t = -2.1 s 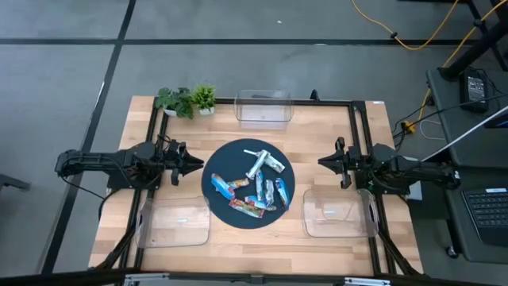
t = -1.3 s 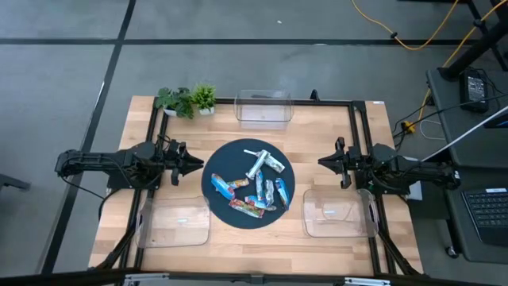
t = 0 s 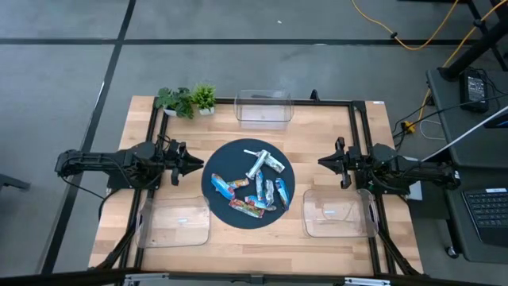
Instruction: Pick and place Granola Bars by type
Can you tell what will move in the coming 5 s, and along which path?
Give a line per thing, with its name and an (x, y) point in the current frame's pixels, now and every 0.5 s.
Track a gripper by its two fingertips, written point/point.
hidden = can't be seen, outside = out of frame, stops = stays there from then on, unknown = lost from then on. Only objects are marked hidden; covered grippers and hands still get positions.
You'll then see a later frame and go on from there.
robot's left gripper: (204, 163)/(204, 167) (204, 159)/(204, 163) (204, 155)/(204, 159) (198, 140)/(198, 145) (193, 129)/(194, 134) (208, 146)/(208, 151) (214, 154)/(213, 163) (219, 168)/(214, 178) (220, 176)/(215, 184) (220, 178)/(215, 186) (216, 180)/(215, 182)
robot's right gripper: (319, 162)/(319, 160) (319, 162)/(319, 160) (320, 161)/(319, 159) (327, 148)/(327, 147) (323, 138)/(323, 136) (321, 138)/(321, 136) (321, 139)/(321, 137) (320, 144)/(320, 142) stops

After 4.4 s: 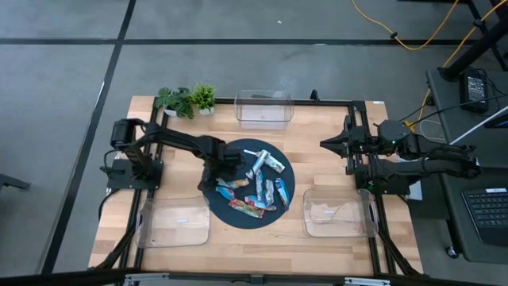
blue wrapped snack bar: (222, 187) (222, 187) (233, 172) (248, 153) (256, 106) (269, 75) (271, 76) (268, 95) (262, 106) (262, 108) (261, 112)
robot's left gripper: (220, 178)/(216, 186) (217, 181)/(215, 183) (226, 168)/(226, 168) (240, 153)/(240, 153) (249, 102)/(249, 102) (265, 74)/(265, 74) (266, 84)/(266, 84) (263, 96)/(263, 97) (254, 107)/(254, 107) (255, 110)/(255, 111) (254, 109)/(255, 111)

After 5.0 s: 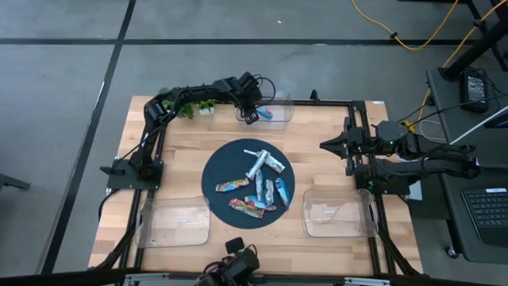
robot's left gripper: (254, 108)/(255, 111) (264, 103)/(266, 110) (259, 108)/(260, 114) (229, 147)/(229, 152) (219, 168)/(218, 174) (225, 175)/(223, 182) (233, 177)/(231, 188) (238, 180)/(235, 191) (238, 181)/(237, 190) (237, 181)/(237, 185) (240, 168)/(239, 171)

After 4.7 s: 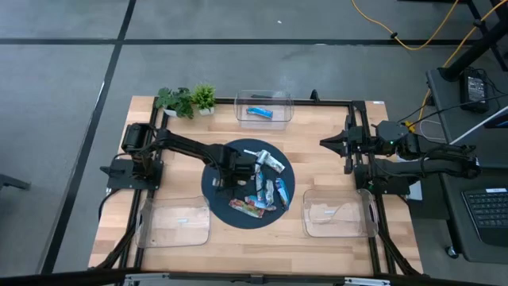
blue and orange granola bar: (231, 184) (222, 178) (214, 173) (205, 167) hidden hidden hidden hidden hidden hidden (183, 221)
robot's left gripper: (235, 180)/(234, 183) (243, 164)/(242, 167) (237, 151)/(238, 155) (208, 165)/(209, 168) (193, 202)/(193, 206) (187, 213)/(187, 217) (187, 218)/(187, 221) (185, 212)/(186, 216) (184, 216)/(184, 221) (187, 211)/(187, 221) (194, 197)/(195, 208)

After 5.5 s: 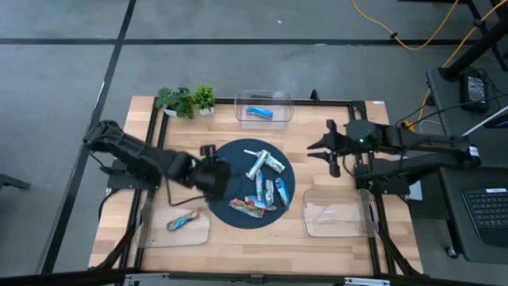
white wrapped granola bar: (257, 164) (257, 164) (257, 164) (257, 164) (258, 164) (260, 159) (263, 149) (262, 141) (246, 139) (231, 140) (221, 155)
robot's left gripper: (225, 166)/(226, 176) (256, 144)/(259, 153) (258, 160)/(261, 167) (256, 160)/(260, 169) (255, 164)/(259, 171) (255, 165)/(258, 171) (261, 164)/(261, 165) (261, 143)/(261, 143) (240, 142)/(240, 143) (233, 144)/(232, 144) (238, 156)/(238, 156)
robot's right gripper: (308, 154)/(308, 148) (317, 141)/(318, 135) (328, 141)/(329, 135) stops

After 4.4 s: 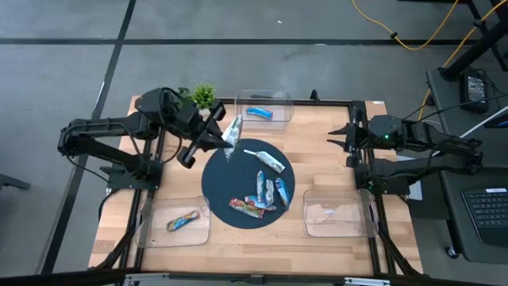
white wrapped granola bar: (233, 137) (223, 152) (213, 167) (198, 182) (187, 193) (176, 215) (175, 222) (180, 218) (185, 215) (190, 213) (191, 212)
robot's left gripper: (232, 144)/(232, 144) (238, 149)/(238, 149) (223, 172)/(223, 172) (198, 189)/(198, 189) (187, 197)/(187, 197) (174, 220)/(174, 220) (177, 229)/(177, 229) (184, 227)/(184, 227) (193, 227)/(193, 228) (196, 226)/(197, 226) (194, 226)/(195, 231)

